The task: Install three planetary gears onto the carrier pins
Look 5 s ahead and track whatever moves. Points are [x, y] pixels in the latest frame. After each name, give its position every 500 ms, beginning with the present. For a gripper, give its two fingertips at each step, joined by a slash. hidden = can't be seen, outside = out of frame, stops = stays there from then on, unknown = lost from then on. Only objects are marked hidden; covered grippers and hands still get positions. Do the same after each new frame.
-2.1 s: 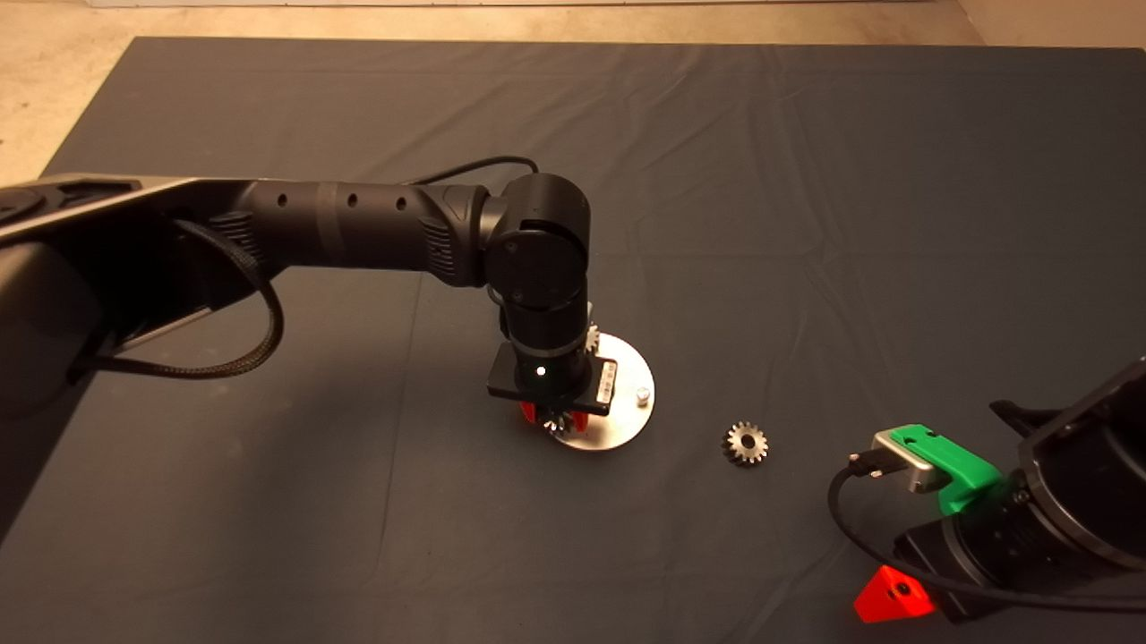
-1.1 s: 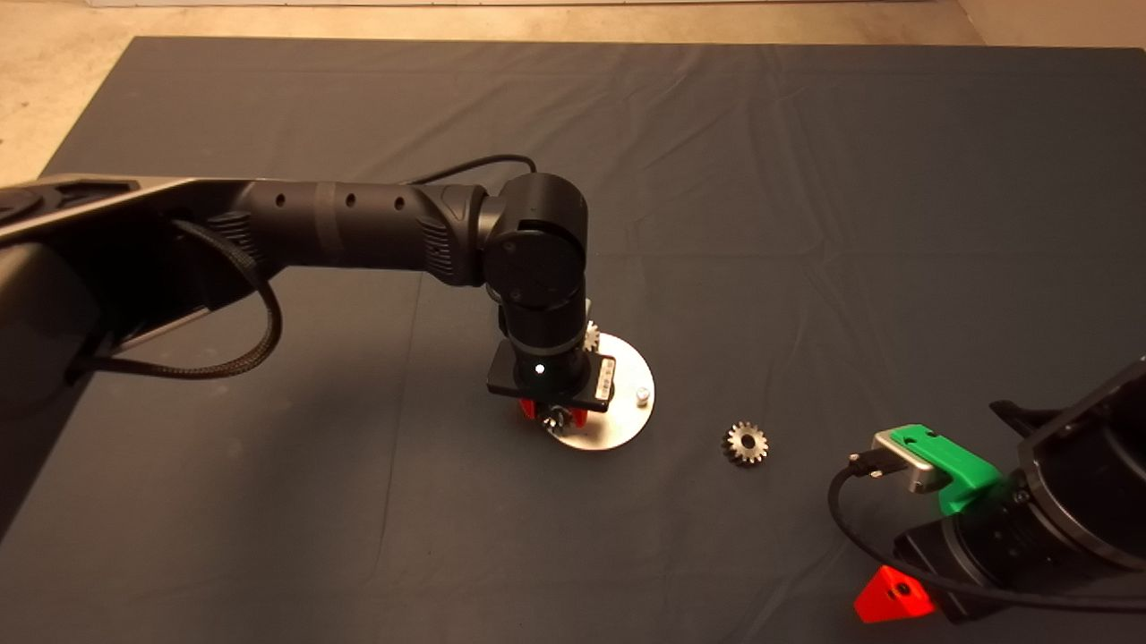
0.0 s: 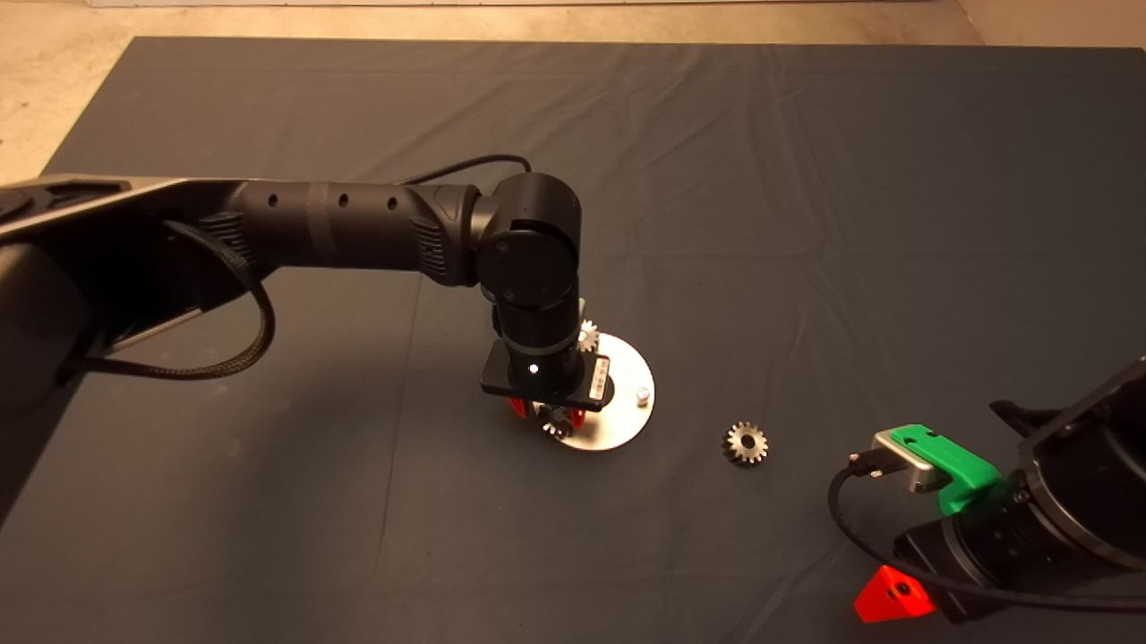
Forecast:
robot's left gripper: [536, 413]/[575, 417] [441, 368]/[496, 372] [222, 512]/[305, 513] [161, 592]/[256, 596] [156, 602]/[252, 606] stops
robot's right gripper: [867, 609]/[962, 578] [867, 608]/[961, 576] [827, 523]/[896, 479] [771, 486]/[808, 423] [777, 484]/[791, 409] [781, 485]/[782, 403] [774, 484]/[771, 396] [770, 475]/[765, 387] [766, 481]/[761, 393] [762, 491]/[755, 403] [758, 494]/[752, 408]

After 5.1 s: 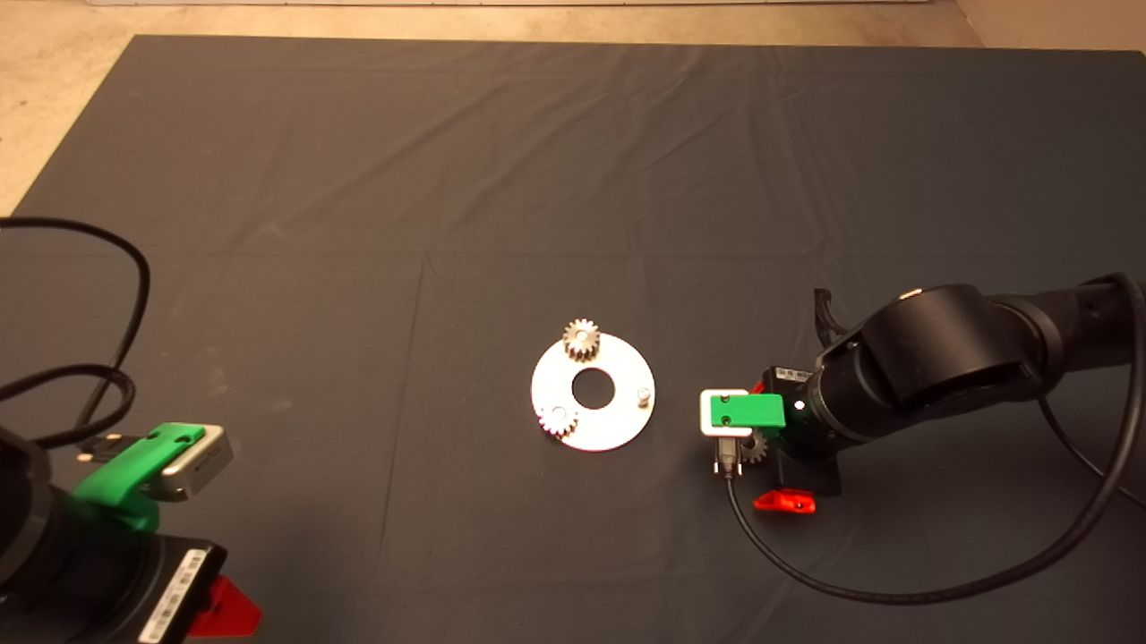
robot's right gripper: [756, 491]/[751, 405] [757, 487]/[753, 409] [757, 484]/[754, 415] [757, 479]/[755, 419] [757, 476]/[754, 420] [754, 471]/[752, 420] [751, 468]/[750, 422] [750, 466]/[748, 426] [748, 468]/[747, 434] [748, 467]/[747, 435] [747, 446]/[748, 414]

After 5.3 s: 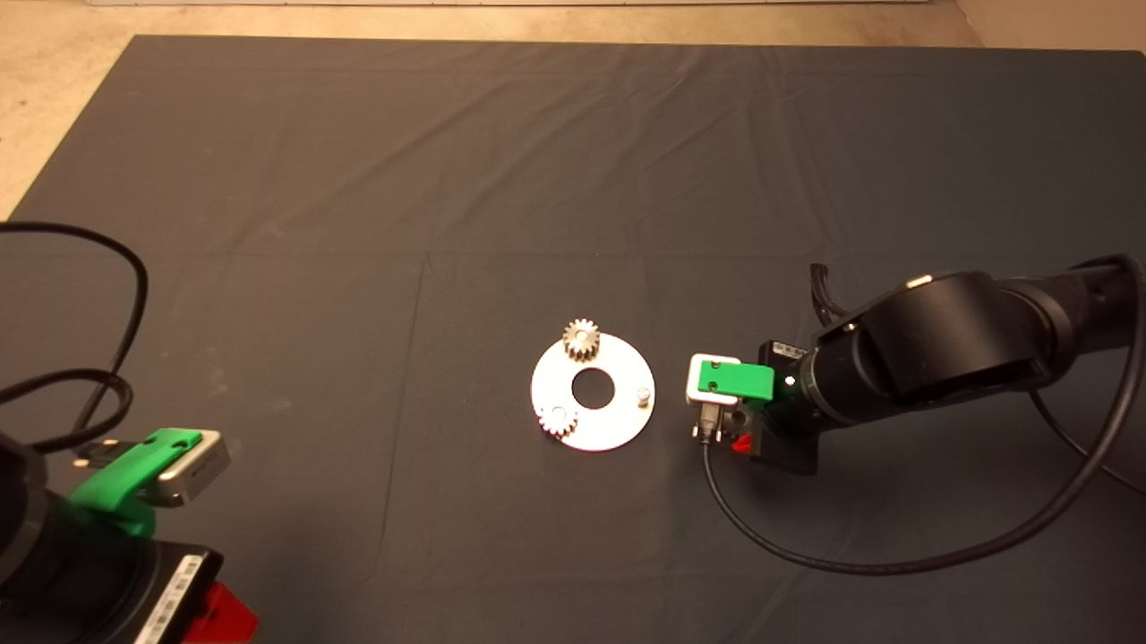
small silver gear: [734, 420] [706, 406] [680, 386] [668, 386] [657, 385] [654, 388] [654, 393] [651, 392] [648, 389] stops
robot's right gripper: [736, 437]/[739, 405] [711, 427]/[717, 396] [684, 406]/[691, 377] [670, 400]/[678, 371] [660, 403]/[668, 374] [659, 404]/[666, 375] [657, 413]/[664, 384] [654, 410]/[661, 381] [650, 407]/[658, 378] [648, 399]/[656, 371] [643, 399]/[651, 370]

